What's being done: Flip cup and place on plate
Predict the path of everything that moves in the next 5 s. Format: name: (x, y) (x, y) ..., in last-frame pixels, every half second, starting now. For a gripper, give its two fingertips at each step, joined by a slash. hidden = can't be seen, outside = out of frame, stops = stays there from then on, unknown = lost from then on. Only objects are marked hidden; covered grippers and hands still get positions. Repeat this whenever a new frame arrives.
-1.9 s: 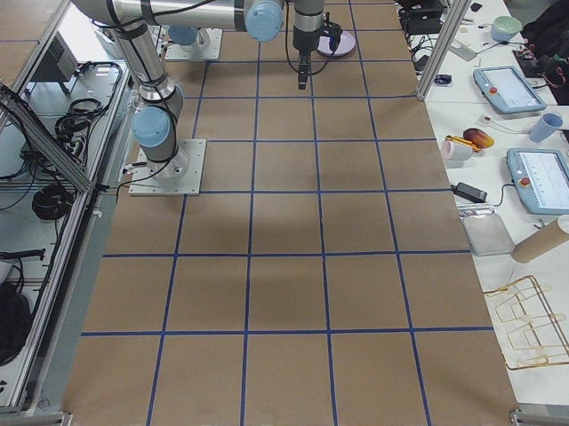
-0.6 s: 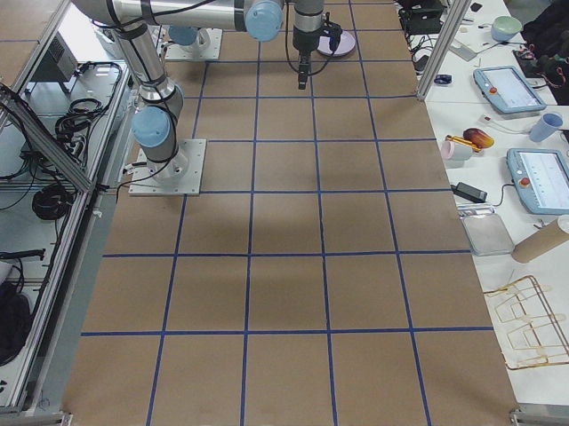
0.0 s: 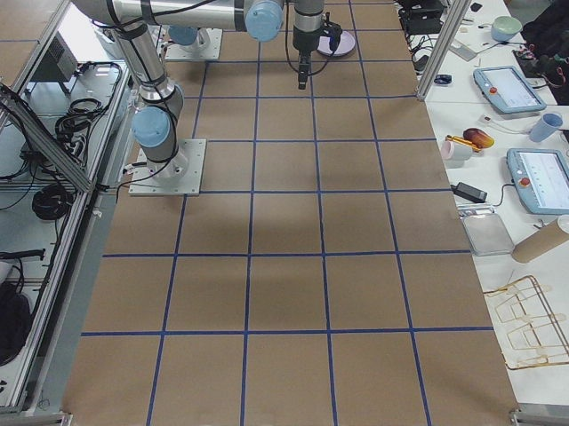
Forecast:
robot's left gripper: outside outside outside outside outside outside outside outside (265, 5)/(266, 2) (264, 12)/(266, 8) (265, 15)/(266, 10)

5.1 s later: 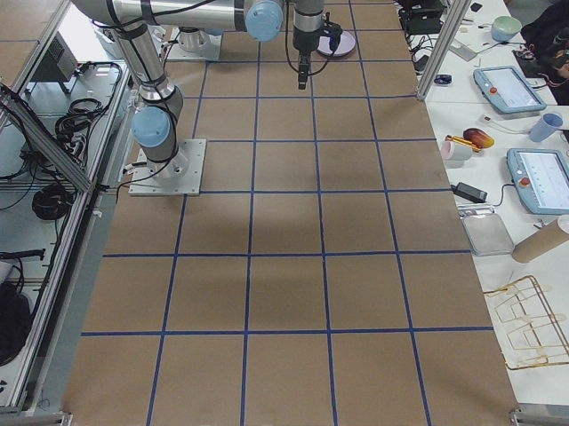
pale green cup: hidden hidden hidden hidden hidden hidden hidden hidden (335, 10) (335, 17) (334, 27)
robot's left gripper: (265, 16)/(266, 10) (265, 15)/(266, 14) (268, 8)/(268, 7) outside outside outside outside outside/(315, 0) (320, 14)/(319, 15) (322, 27)/(321, 28) (322, 32)/(321, 34)

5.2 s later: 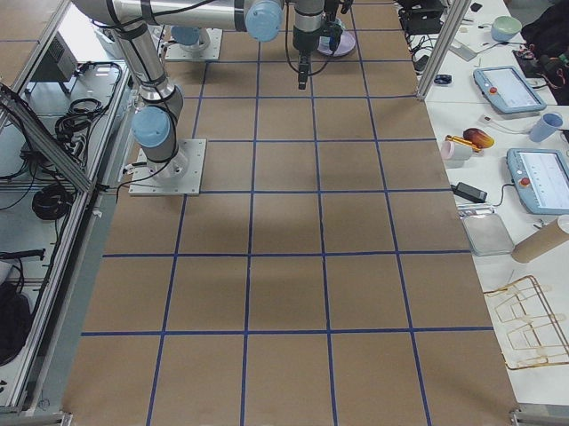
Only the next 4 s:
robot's left gripper: (322, 34)/(321, 35) (322, 33)/(320, 37) (326, 23)/(320, 33) (323, 9)/(320, 20) outside/(319, 4) outside outside stops

